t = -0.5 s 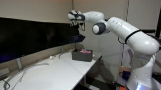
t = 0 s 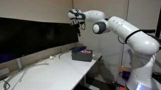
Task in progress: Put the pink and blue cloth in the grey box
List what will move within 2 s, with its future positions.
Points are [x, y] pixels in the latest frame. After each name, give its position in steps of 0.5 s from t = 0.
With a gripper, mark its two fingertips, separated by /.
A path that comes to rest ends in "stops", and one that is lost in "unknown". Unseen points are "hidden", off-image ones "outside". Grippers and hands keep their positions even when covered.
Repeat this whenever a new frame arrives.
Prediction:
gripper: [80, 36]/[80, 36] [80, 34]/[81, 35] [80, 33]/[82, 33] [77, 32]/[79, 32] [74, 30]/[74, 30]

